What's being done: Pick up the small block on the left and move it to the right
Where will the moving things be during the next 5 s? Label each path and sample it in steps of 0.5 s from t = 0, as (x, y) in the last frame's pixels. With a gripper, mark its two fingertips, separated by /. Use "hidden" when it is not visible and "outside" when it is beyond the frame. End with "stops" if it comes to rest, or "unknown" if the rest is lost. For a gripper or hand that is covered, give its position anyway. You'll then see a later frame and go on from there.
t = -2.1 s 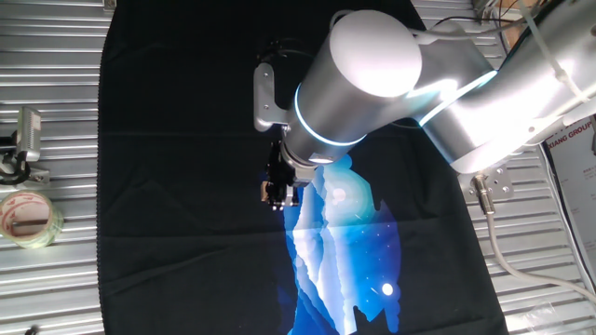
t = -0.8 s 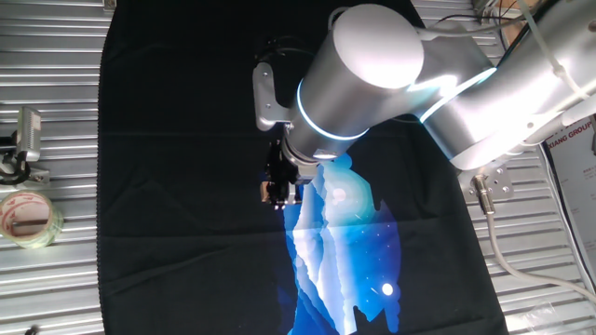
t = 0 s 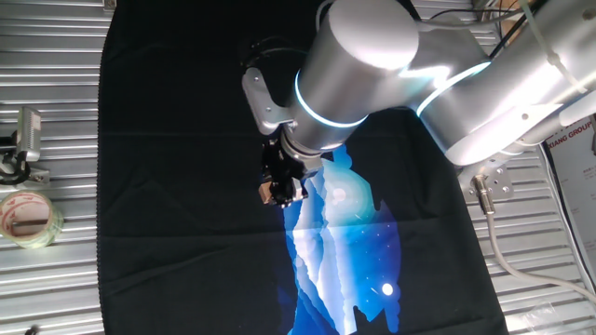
small wooden block: (268, 193) (268, 193) (268, 193) (269, 200) (270, 213) (272, 226) (275, 239) (278, 252) (282, 264) stops
gripper: (270, 200)/(265, 187) (269, 201)/(265, 188) (268, 201)/(266, 188) (268, 205)/(267, 191) (268, 220)/(267, 206) (270, 235)/(270, 221) (274, 253)/(274, 239) (279, 268)/(279, 253) (283, 274)/(281, 259) stops

